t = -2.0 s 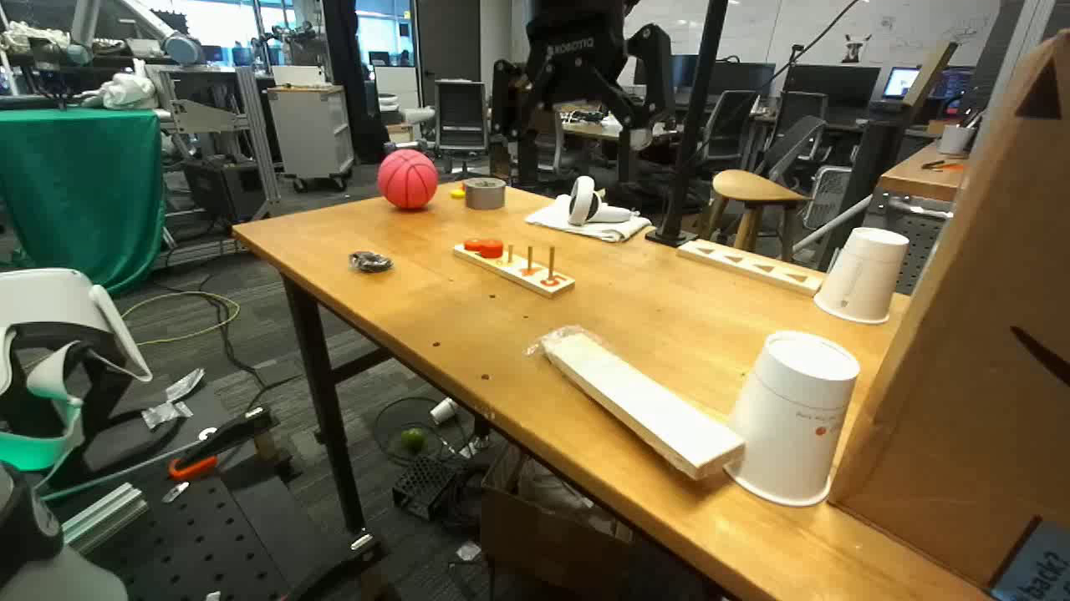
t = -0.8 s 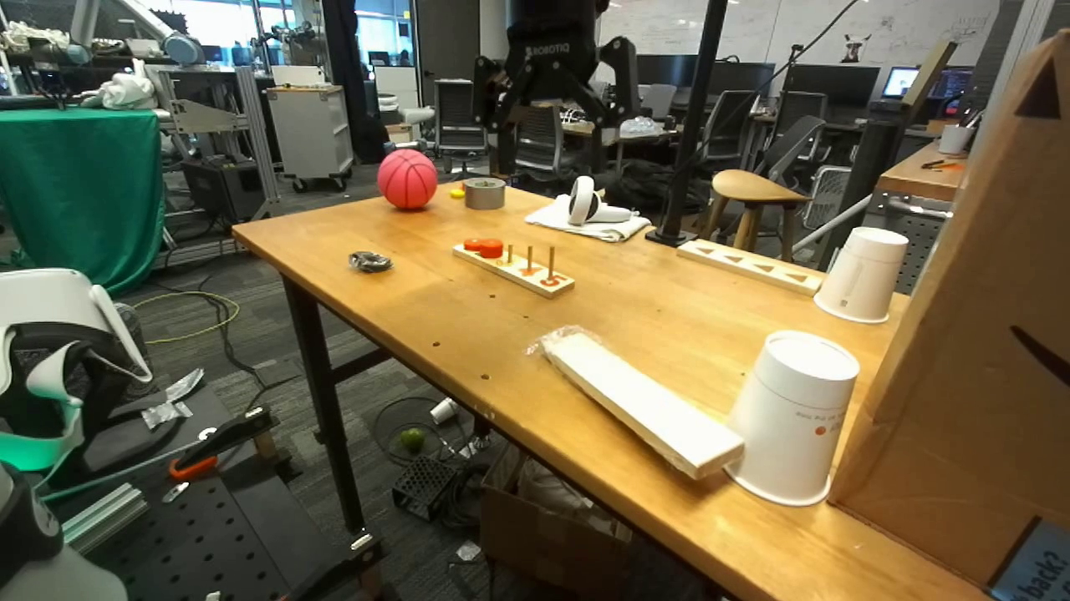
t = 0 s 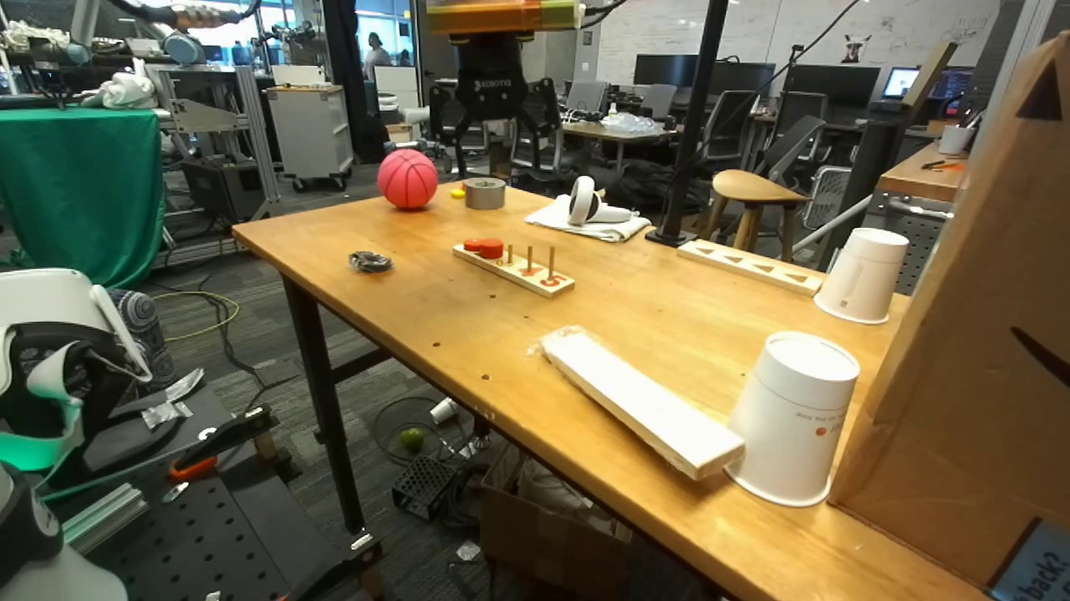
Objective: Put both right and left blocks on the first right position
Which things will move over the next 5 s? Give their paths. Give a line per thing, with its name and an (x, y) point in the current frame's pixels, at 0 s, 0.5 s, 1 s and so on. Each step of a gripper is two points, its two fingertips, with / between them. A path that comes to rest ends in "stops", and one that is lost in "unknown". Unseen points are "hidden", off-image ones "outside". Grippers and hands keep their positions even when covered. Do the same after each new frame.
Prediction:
gripper: (534, 170)/(467, 178) (518, 168)/(467, 181) (509, 174)/(463, 186) (504, 186)/(459, 197) (503, 206)/(460, 217) (513, 216)/(474, 227) (512, 227)/(473, 237) (514, 228)/(475, 239) (518, 237)/(479, 247) (517, 237)/(478, 246) (510, 242)/(482, 250)

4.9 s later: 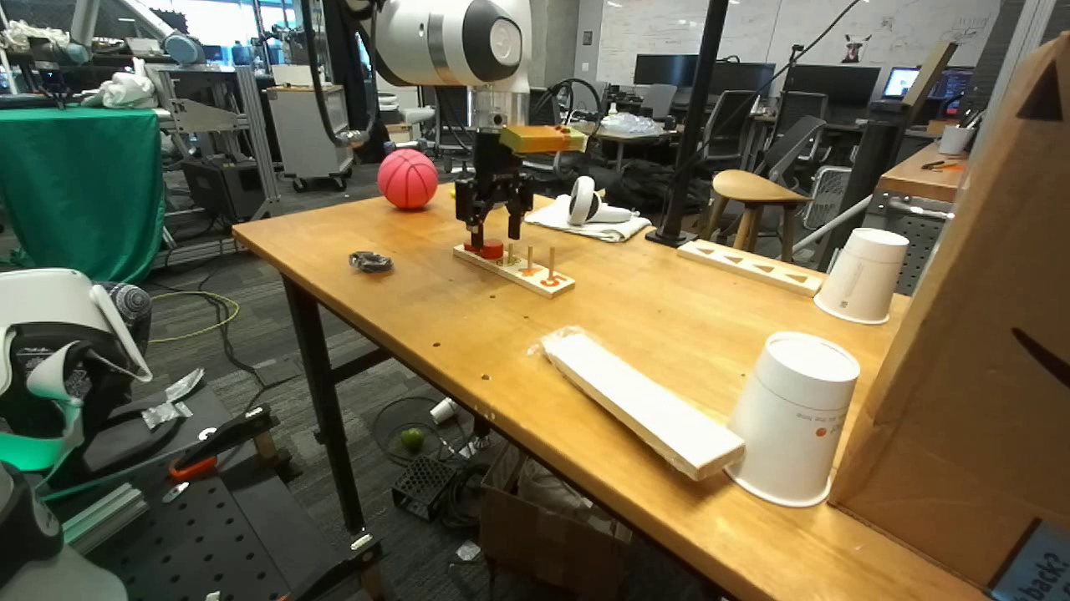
thick red round block: (490, 249) (494, 246) (499, 243) (514, 225) (551, 217) (570, 213) (574, 216) (576, 220) (575, 219) (567, 219) (557, 225)
gripper: (513, 239)/(479, 248) (505, 247)/(488, 252) (507, 244)/(490, 248) (521, 224)/(504, 229) (562, 214)/(544, 220) (581, 216)/(561, 220) (585, 217)/(564, 220) (589, 227)/(567, 228) (586, 222)/(564, 225) (579, 221)/(556, 225) (568, 227)/(546, 231)

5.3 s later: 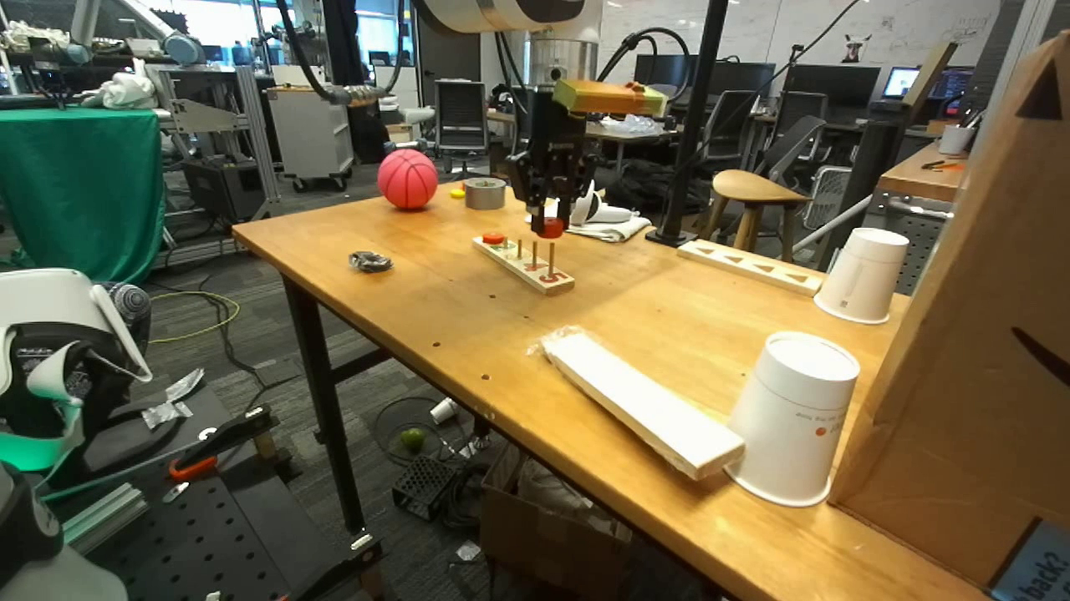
thick red round block: (550, 227) (548, 230) (547, 234) (550, 235) (557, 241) (557, 249) (555, 249) (553, 261) (552, 274) stops
gripper: (562, 230)/(540, 233) (558, 237)/(536, 241) (557, 235)/(537, 240) (559, 236)/(539, 241) (568, 245)/(548, 250) (567, 249)/(546, 254) (566, 249)/(545, 254) (564, 257)/(528, 265) (561, 262)/(515, 270) (536, 239)/(494, 249) (522, 229)/(484, 239)

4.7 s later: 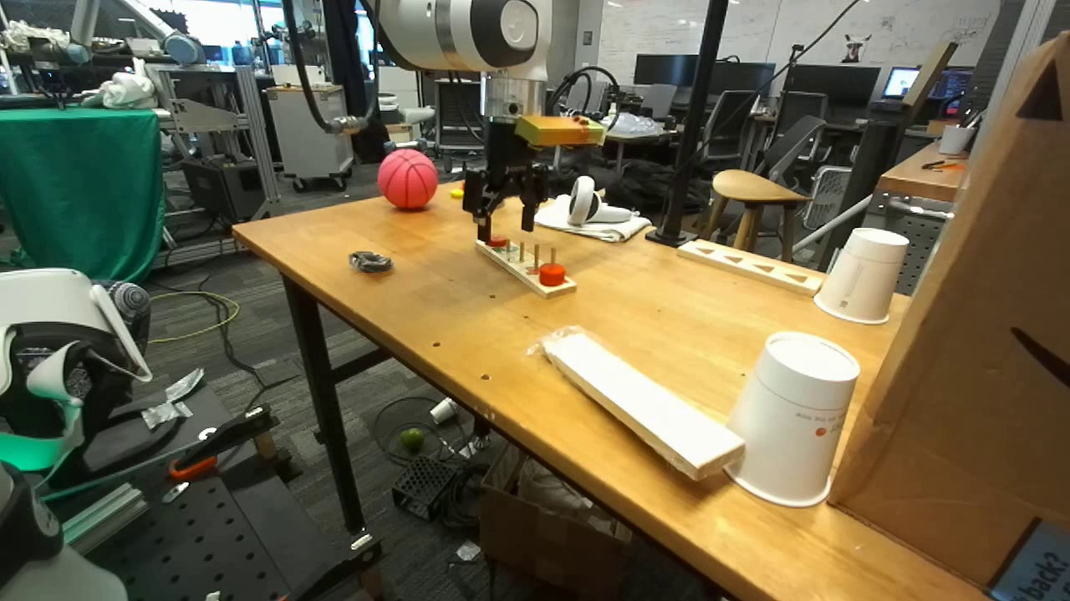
thin red round block: (497, 240) (497, 240) (497, 240) (497, 240) (497, 240) (498, 240) (502, 242) (532, 226) (564, 218) (580, 223) (577, 238)
gripper: (527, 232)/(487, 242) (522, 226)/(485, 236) (524, 226)/(486, 235) (520, 231)/(480, 240) (514, 236)/(482, 243) (509, 242)/(492, 246) (513, 241)/(495, 245) (543, 225)/(526, 231) (577, 222)/(558, 227) (598, 220)/(576, 225) (593, 242)/(569, 245)

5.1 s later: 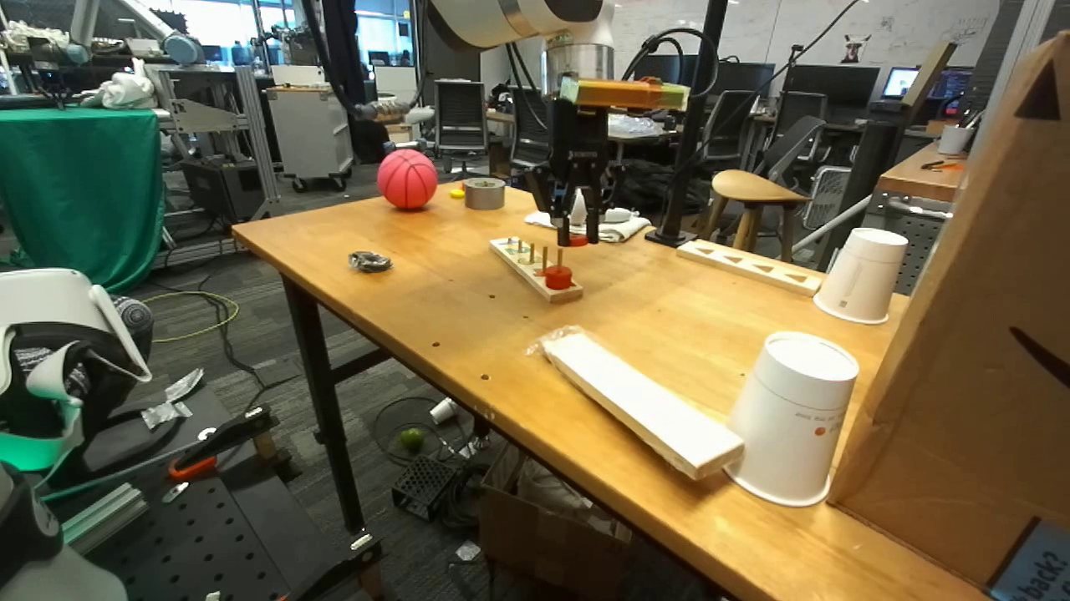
gripper: (592, 245)/(567, 247) (586, 252)/(561, 254) (580, 251)/(555, 253) (575, 250)/(550, 252) (571, 249)/(546, 251) (573, 250)/(548, 252) (579, 253)/(554, 254) (581, 253)/(555, 255) (590, 255)/(564, 257) stops

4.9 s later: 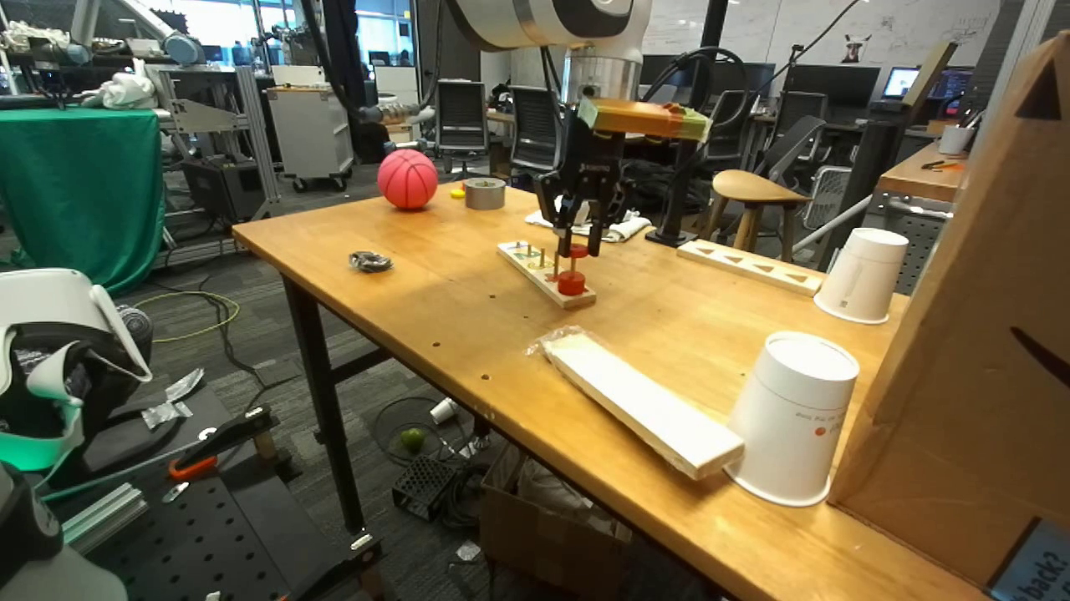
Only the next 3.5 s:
thin red round block: (577, 250) (571, 260) (560, 274) stops
gripper: (591, 257)/(566, 258) (585, 267)/(559, 269) (574, 281)/(548, 283) (589, 267)/(534, 273) (572, 252)/(514, 263) (519, 257)/(459, 268) stops

